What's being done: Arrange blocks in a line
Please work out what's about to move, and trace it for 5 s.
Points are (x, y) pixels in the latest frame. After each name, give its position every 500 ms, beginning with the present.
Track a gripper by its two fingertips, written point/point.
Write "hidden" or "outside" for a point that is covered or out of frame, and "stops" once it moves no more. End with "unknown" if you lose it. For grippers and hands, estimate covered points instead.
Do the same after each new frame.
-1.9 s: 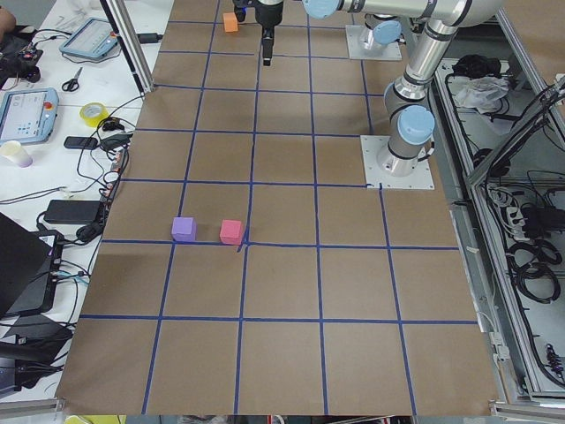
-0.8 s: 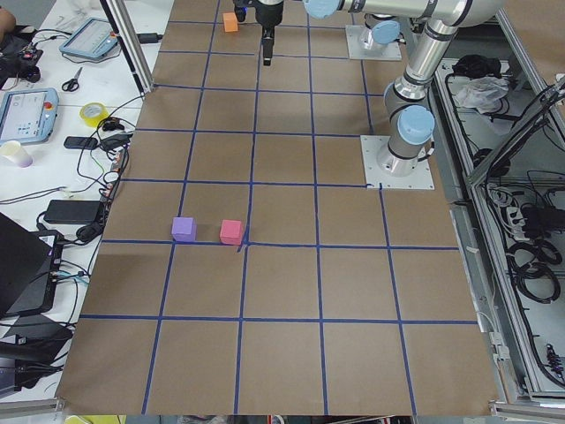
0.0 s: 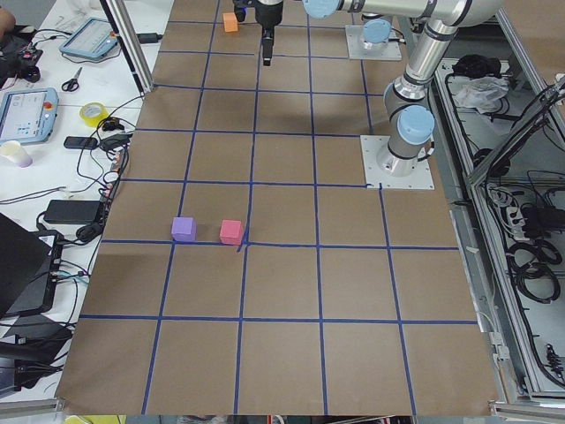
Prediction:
orange block: (230, 22) (230, 22) (230, 22) (230, 22) (230, 22) (230, 25) (228, 34) (226, 43) (227, 60) (228, 78) (227, 83)
robot's right gripper: outside (235, 15)/(230, 5) (233, 19)/(228, 10) (232, 21)/(228, 12) (232, 27)/(228, 18) (233, 28)/(229, 19) (230, 26)/(229, 19) (225, 42)/(226, 35) (230, 71)/(232, 64) (229, 85)/(231, 78) (224, 90)/(226, 83)

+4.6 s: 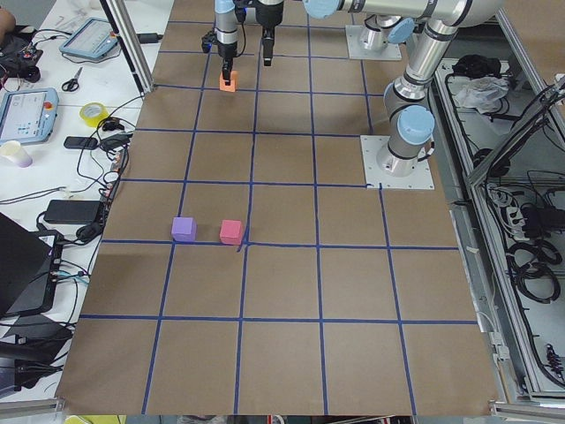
robot's left gripper: (267, 66)/(267, 48) (267, 66)/(267, 48) (267, 67)/(267, 48) (265, 68)/(266, 50) (253, 74)/(254, 55) (230, 81)/(233, 63) (215, 85)/(220, 69) (216, 84)/(221, 69) (217, 90)/(220, 76) (220, 95)/(223, 81) (222, 97)/(224, 83)
robot's right gripper: (228, 86)/(230, 79) (224, 91)/(226, 83) (225, 92)/(227, 85) (227, 94)/(230, 82) (221, 79)/(225, 68) (230, 38)/(233, 26) outside outside outside stops

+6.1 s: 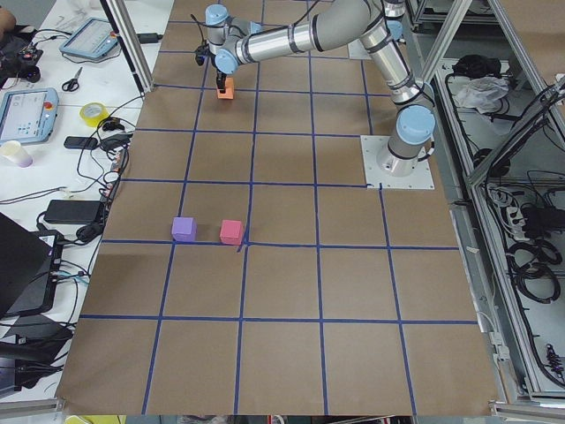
orange block: (225, 88) (219, 112) (213, 135) (208, 159) (205, 181) (202, 204) (203, 216) (206, 223) stops
robot's left gripper: (223, 93)/(224, 86) (213, 101)/(213, 93) (206, 131)/(205, 122) (205, 170)/(206, 160) (200, 206)/(203, 194) (194, 215)/(198, 203) (199, 224)/(202, 212) (200, 230)/(203, 218) (201, 232)/(204, 220) stops

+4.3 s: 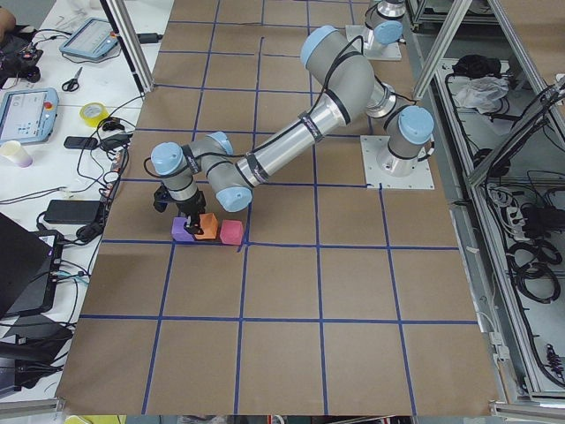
robot's left gripper: (201, 233)/(204, 221) (201, 234)/(204, 222) (201, 235)/(204, 223) (201, 235)/(204, 223) (203, 235)/(206, 224) (203, 236)/(206, 224) (202, 238)/(206, 222) (202, 233)/(208, 211) (211, 204)/(216, 182) (227, 144)/(228, 122) (237, 91)/(239, 71)

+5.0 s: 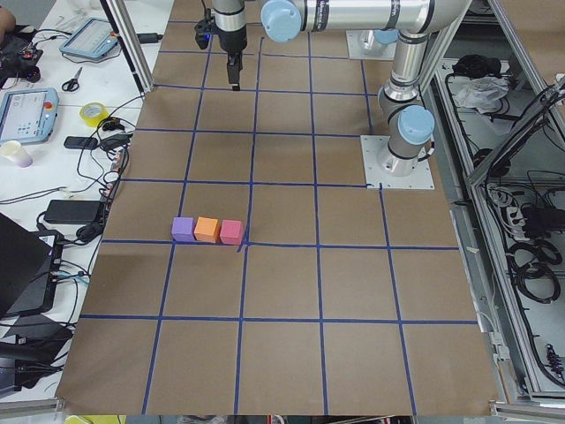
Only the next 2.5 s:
robot's left gripper: (237, 91)/(239, 72) (253, 70)/(252, 52) (255, 68)/(251, 50) (256, 68)/(252, 51) (259, 71)/(255, 53) (259, 71)/(256, 54)

